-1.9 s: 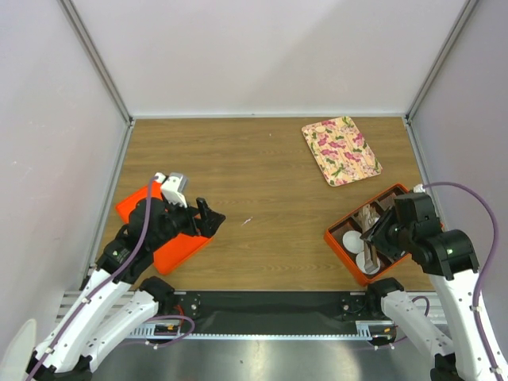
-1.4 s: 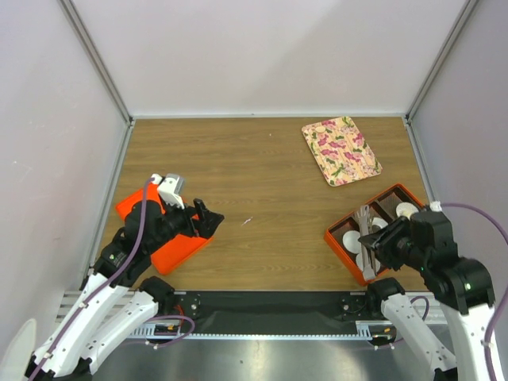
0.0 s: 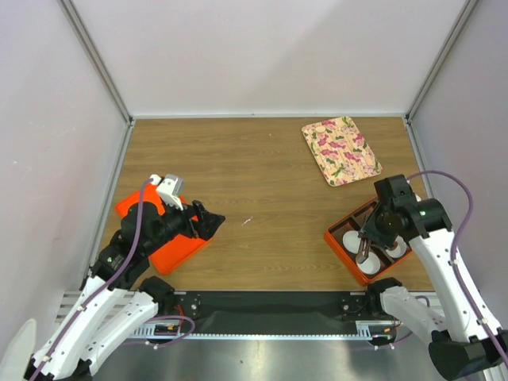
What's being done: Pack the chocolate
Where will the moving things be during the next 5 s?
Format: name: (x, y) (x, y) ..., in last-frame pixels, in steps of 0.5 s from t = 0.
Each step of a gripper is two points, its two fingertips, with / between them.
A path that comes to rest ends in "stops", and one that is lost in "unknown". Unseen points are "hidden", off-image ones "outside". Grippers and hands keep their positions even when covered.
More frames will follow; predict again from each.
metal tongs: (366, 237) (361, 241) (357, 251) (358, 255) (358, 252) (357, 249) (356, 248) (357, 248) (362, 234) (363, 226) (359, 236)
white chocolate piece: hidden (361, 218) (357, 228) (360, 232) (360, 234) (360, 236) (360, 237) (358, 237) (352, 236) (347, 236) (347, 236)
robot's right gripper: (362, 236)/(370, 241) (354, 246)/(361, 252) (352, 250)/(357, 257) (354, 253)/(357, 261) (353, 251)/(356, 259) (353, 246)/(356, 255) (353, 246)/(356, 255) (353, 245)/(356, 256) (355, 240)/(359, 252) (360, 204)/(366, 213) (354, 230)/(360, 235)

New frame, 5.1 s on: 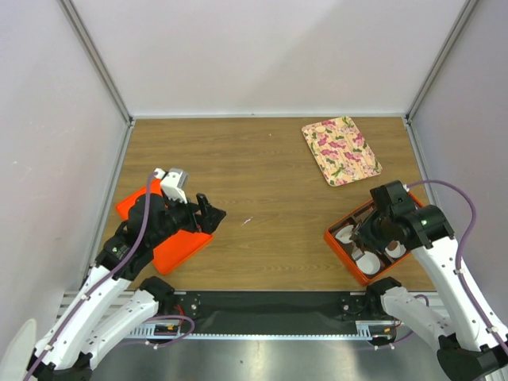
metal tongs: (357, 240) (358, 250) (356, 228) (313, 199) (284, 201) (272, 204) stops
robot's left gripper: (201, 207)/(225, 212) (202, 205)/(226, 210) (201, 204)/(225, 209) (199, 185)/(225, 188) (179, 182)/(203, 174) (179, 191)/(204, 183) (221, 204)/(247, 203) (249, 221)/(274, 224) (257, 219)/(280, 222) (260, 215)/(281, 218) (259, 211)/(281, 213)
robot's right gripper: (353, 238)/(358, 243) (353, 251)/(358, 256) (353, 235)/(358, 240) (310, 194)/(317, 196) (275, 205)/(287, 205) (262, 202)/(287, 206) (320, 147)/(344, 159) (347, 164)/(373, 172) (347, 171)/(373, 179) (346, 174)/(371, 181) (344, 177)/(368, 184)

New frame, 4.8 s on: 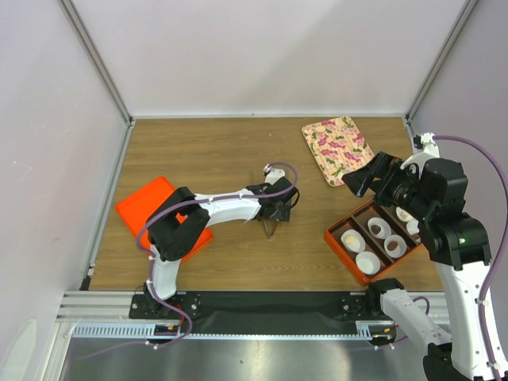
metal tongs: (270, 203) (271, 202) (301, 142) (305, 141) (307, 144) stops
robot's left gripper: (259, 212)/(281, 215) (263, 209)/(278, 210) (287, 144)/(303, 149) (290, 145)/(304, 150) (295, 142)/(309, 149) (295, 150)/(305, 156) (299, 144)/(309, 150) (298, 149)/(308, 155) (298, 143)/(309, 150) (298, 148)/(309, 154) (301, 149)/(310, 155)
robot's right gripper: (344, 176)/(369, 183) (344, 178)/(368, 184) (346, 177)/(368, 184) (359, 171)/(382, 179) (364, 169)/(386, 178) (362, 170)/(385, 179) (364, 169)/(386, 178) (365, 169)/(388, 178) (366, 168)/(389, 178) (368, 167)/(392, 177) (372, 167)/(397, 177)

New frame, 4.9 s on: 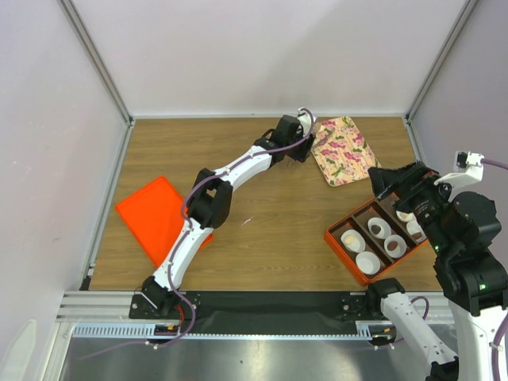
robot's left gripper: (300, 149)/(310, 155) (302, 150)/(311, 155) (300, 151)/(308, 155) (302, 153)/(308, 157) (302, 157)/(308, 161) (294, 139)/(303, 143) (294, 144)/(303, 150) (295, 144)/(304, 150) (296, 147)/(305, 152) (298, 147)/(307, 152) (297, 162)/(305, 167)
robot's right gripper: (371, 167)/(396, 177) (373, 167)/(398, 177) (376, 168)/(402, 177) (381, 169)/(408, 179) (385, 171)/(411, 180) (385, 171)/(411, 180) (387, 170)/(413, 180) (391, 169)/(419, 179) (401, 173)/(429, 182) (407, 175)/(434, 184) (407, 174)/(433, 184)

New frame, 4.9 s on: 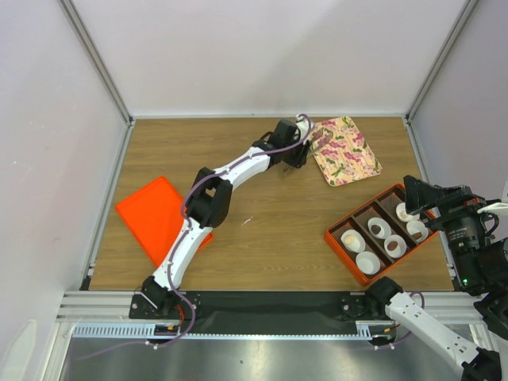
metal tongs: (304, 152) (304, 149) (303, 147) (303, 145) (302, 142) (303, 142) (304, 142) (303, 147) (305, 151) (302, 159) (309, 201)
white chocolate piece: (321, 129) (321, 129) (321, 129) (321, 129) (321, 129) (321, 129) (321, 129) (322, 132) (327, 137) (327, 145) (341, 193)
robot's left gripper: (298, 158)/(305, 163) (296, 148)/(305, 152) (297, 139)/(306, 144) (293, 147)/(302, 153) (293, 146)/(302, 151) (294, 147)/(302, 152) (296, 147)/(302, 151) (295, 153)/(300, 156) (299, 152)/(303, 155) (293, 162)/(298, 165) (310, 221)/(313, 227)
robot's right gripper: (407, 174)/(434, 184) (406, 174)/(431, 183) (403, 172)/(429, 182) (401, 171)/(428, 180) (400, 168)/(427, 177) (400, 168)/(426, 177) (401, 168)/(427, 177) (400, 168)/(427, 178) (383, 166)/(408, 176) (394, 153)/(423, 162) (497, 154)/outside

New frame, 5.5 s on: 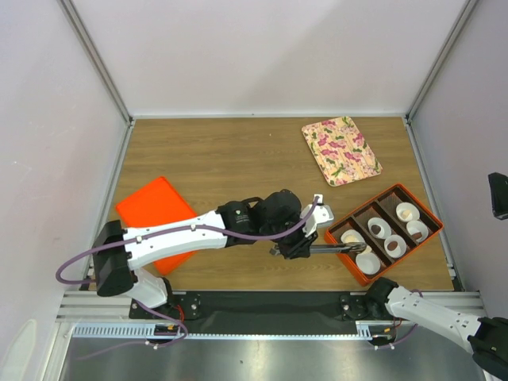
metal tongs: (318, 249) (324, 255) (328, 258) (328, 256) (325, 247) (263, 170) (256, 173) (257, 187) (258, 193) stops
white chocolate piece: (358, 248) (362, 256) (364, 259) stops
robot's left gripper: (307, 249)/(309, 255) (312, 256)/(314, 262) (318, 256)/(320, 263) (317, 254)/(320, 263) (319, 246)/(322, 254) (251, 170)/(264, 172) (251, 184)/(264, 182) (251, 197)/(268, 194) (249, 200)/(269, 196) (202, 182)/(223, 172) (181, 209)/(197, 202)
robot's right gripper: (494, 171)/outside (499, 178)/outside (496, 177)/outside (495, 178)/outside (498, 179)/outside (411, 177)/(441, 188) (373, 181)/(401, 187) (374, 187)/(402, 192) (373, 188)/(401, 193) (349, 192)/(377, 195) (341, 198)/(368, 198)

